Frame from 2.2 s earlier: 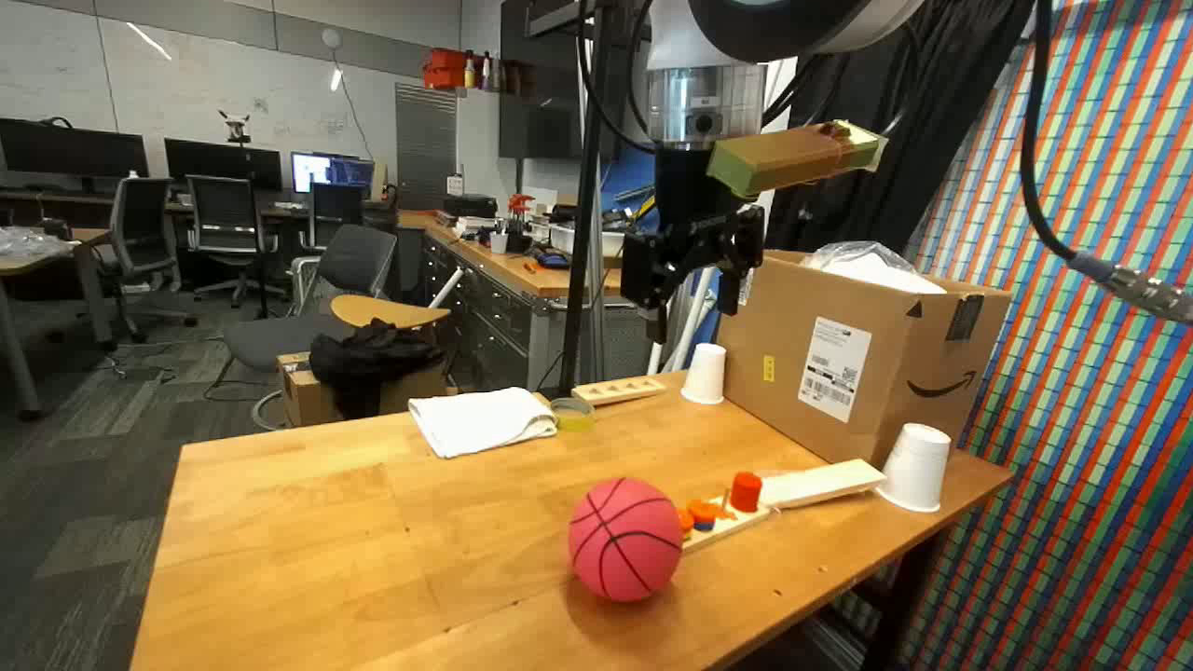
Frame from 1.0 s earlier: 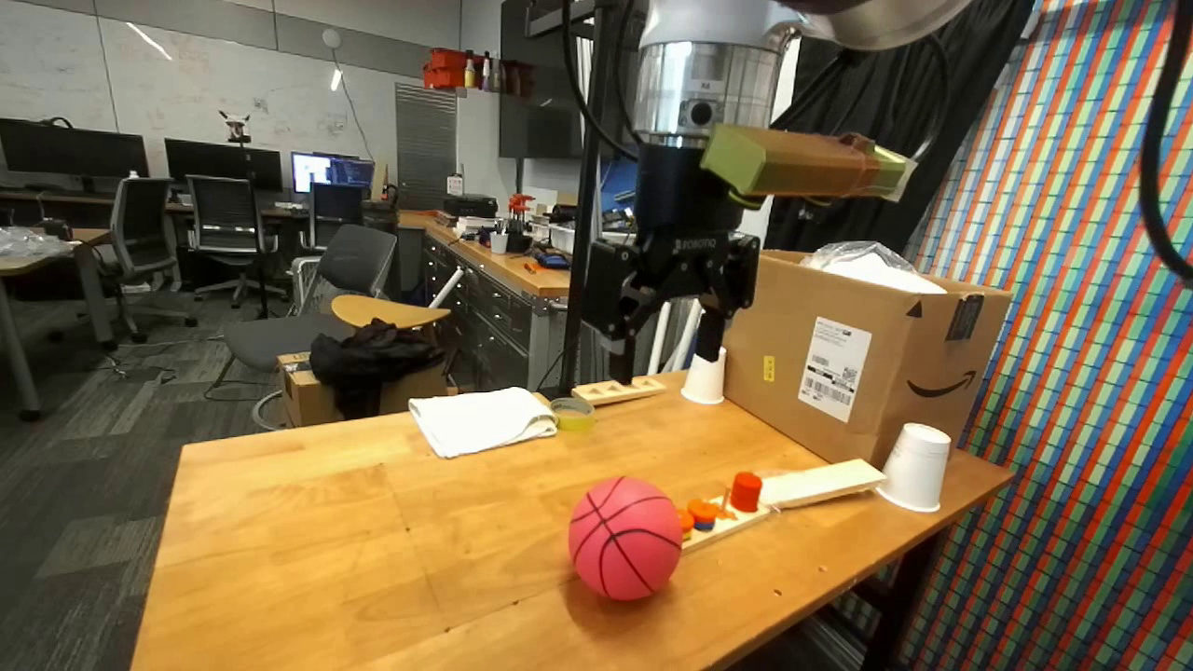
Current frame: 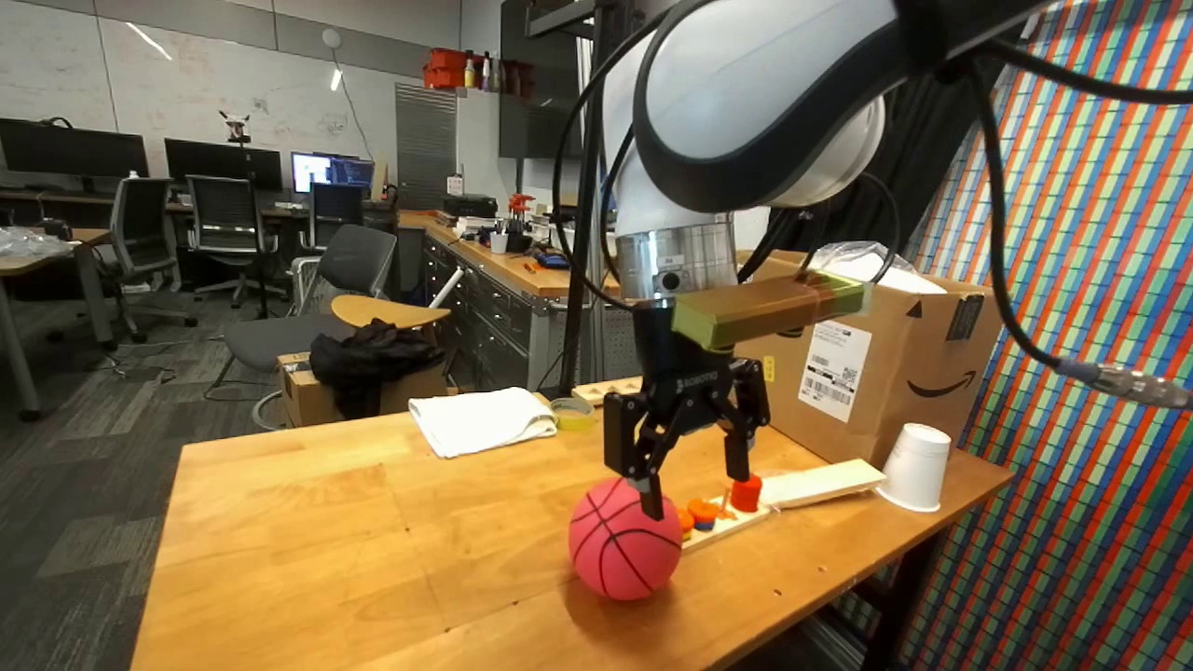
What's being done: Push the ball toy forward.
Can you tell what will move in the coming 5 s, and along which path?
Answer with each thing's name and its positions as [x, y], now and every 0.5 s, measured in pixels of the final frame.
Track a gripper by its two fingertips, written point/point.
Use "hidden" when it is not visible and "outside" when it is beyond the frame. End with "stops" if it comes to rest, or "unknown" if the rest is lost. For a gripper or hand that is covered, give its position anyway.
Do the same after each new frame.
gripper: [736, 476]/[658, 511] [699, 496]/[620, 538] [681, 498]/[601, 543] [672, 522]/[597, 571] [668, 522]/[601, 562] [633, 512]/[567, 534] [644, 453]/[597, 489] [651, 429]/[609, 472] [666, 433]/[619, 482] [695, 467]/[645, 522] [690, 506]/[636, 575]

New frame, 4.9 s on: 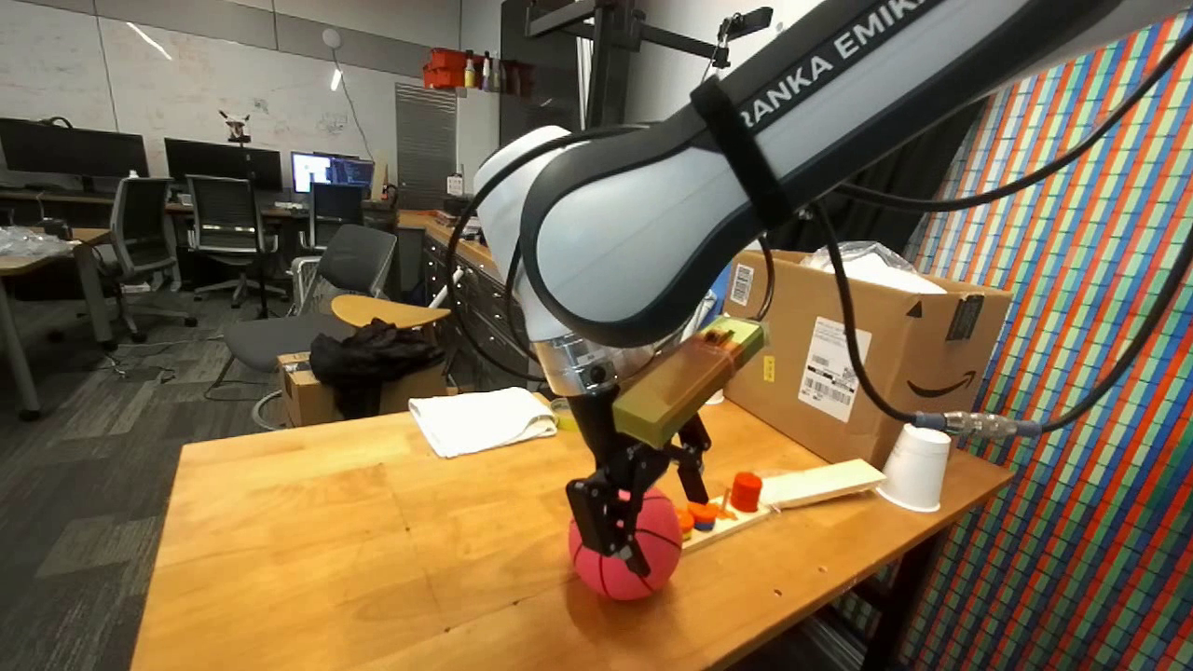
pink toy basketball: [624, 539] [624, 539] [624, 538] [616, 532] [601, 519] stops
gripper: [696, 500]/[643, 566] [683, 515]/[626, 585] [672, 519]/[613, 584] [641, 505]/[580, 562] [606, 472]/[540, 514] [555, 454]/[484, 482] [538, 421]/[470, 446] [608, 404]/[538, 445] [684, 492]/[613, 550] [701, 568]/[630, 634] [671, 563]/[598, 619]

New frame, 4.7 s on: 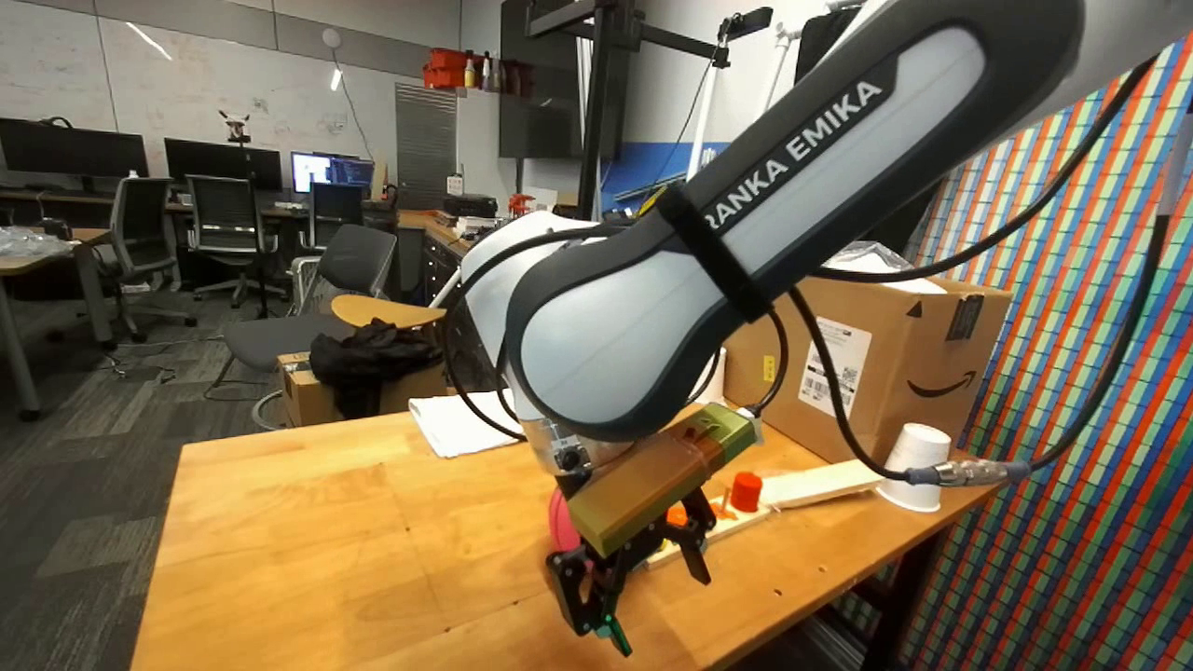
pink toy basketball: [602, 516] [600, 513] [593, 503] [580, 469] [642, 451] [692, 443] [690, 447] stops
gripper: [697, 578]/[626, 644] [653, 545]/[581, 595] [632, 506]/[565, 542] [602, 441]/[543, 471] [703, 377]/[665, 419] [795, 350]/[756, 398] [817, 362]/[762, 415] [779, 393]/[718, 441] [715, 416]/[660, 461] [647, 427]/[597, 471] [633, 454]/[585, 491]

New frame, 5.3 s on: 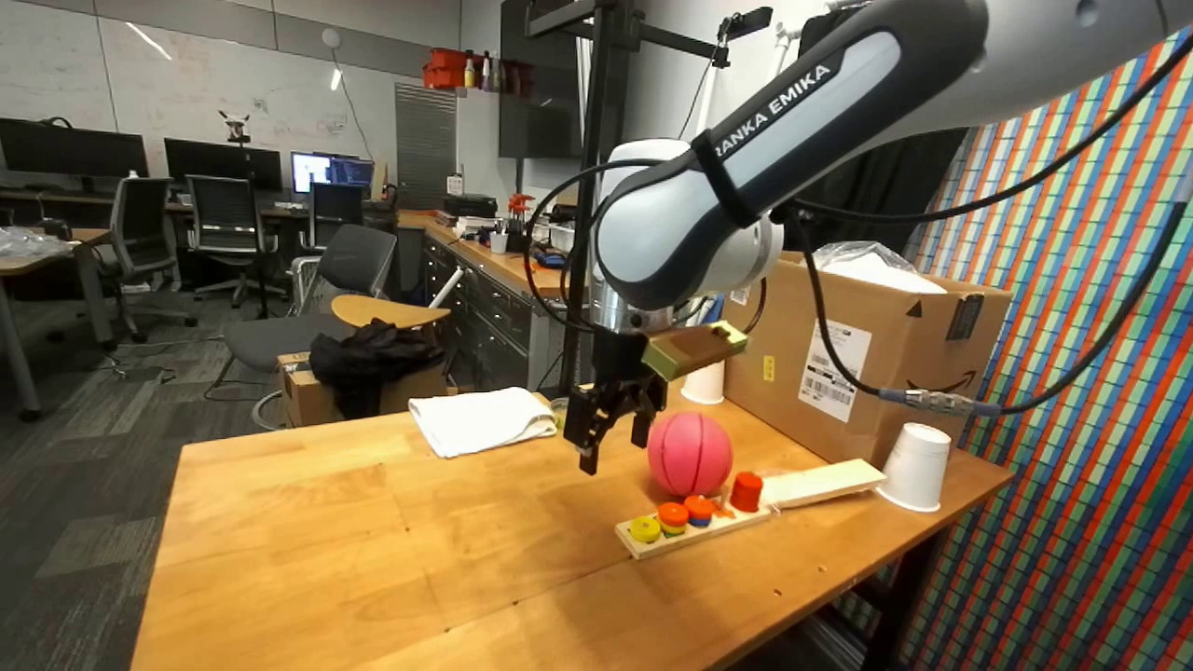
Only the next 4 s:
pink toy basketball: [690, 455] [695, 457] [691, 455] [686, 457] [688, 455] [696, 452] [735, 437] [777, 432] [798, 432]
gripper: [637, 446]/[590, 472] [678, 424]/[635, 442] [693, 434]/[648, 451] [669, 439]/[618, 446] [644, 444]/[595, 452] [645, 467]/[600, 479] [741, 384]/[711, 408] [772, 275]/[745, 305] [725, 269]/[701, 303]

